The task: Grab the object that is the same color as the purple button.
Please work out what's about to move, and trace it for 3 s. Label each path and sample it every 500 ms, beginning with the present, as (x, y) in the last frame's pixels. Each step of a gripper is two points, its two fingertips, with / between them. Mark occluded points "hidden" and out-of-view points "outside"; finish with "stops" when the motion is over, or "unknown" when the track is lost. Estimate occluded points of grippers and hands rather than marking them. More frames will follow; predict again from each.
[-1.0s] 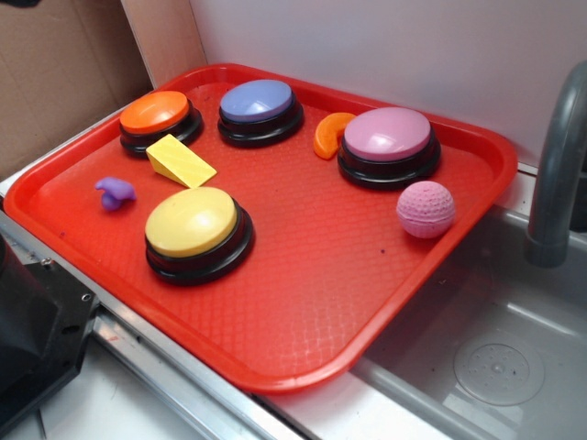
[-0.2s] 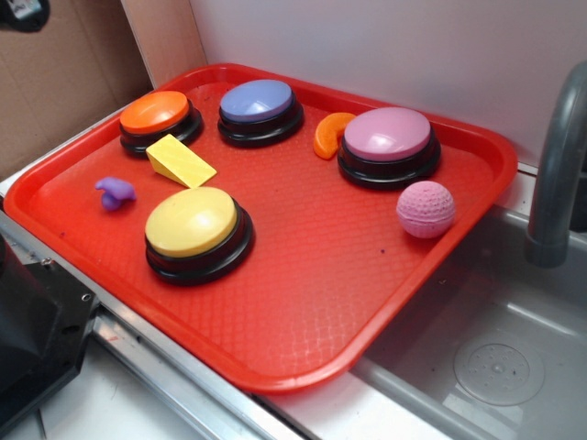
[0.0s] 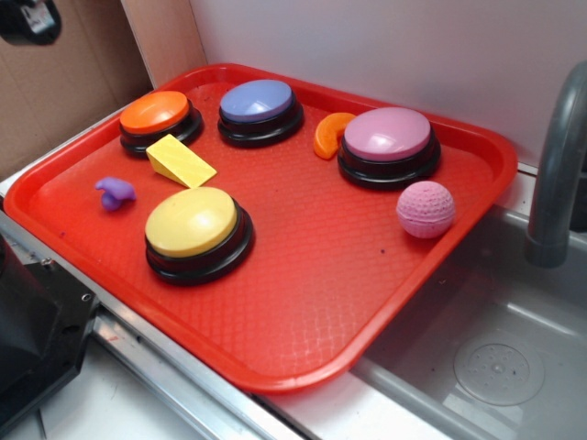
small purple toy: (116, 192) (116, 192) (116, 192) (116, 193) (116, 194) (113, 194) (109, 134)
robot's right gripper: outside/(46, 41) (18, 100)/(79, 98) (38, 147)/(103, 138) (71, 178)/(132, 167) (90, 204)/(149, 193) (105, 206)/(149, 198) (103, 153)/(145, 148)

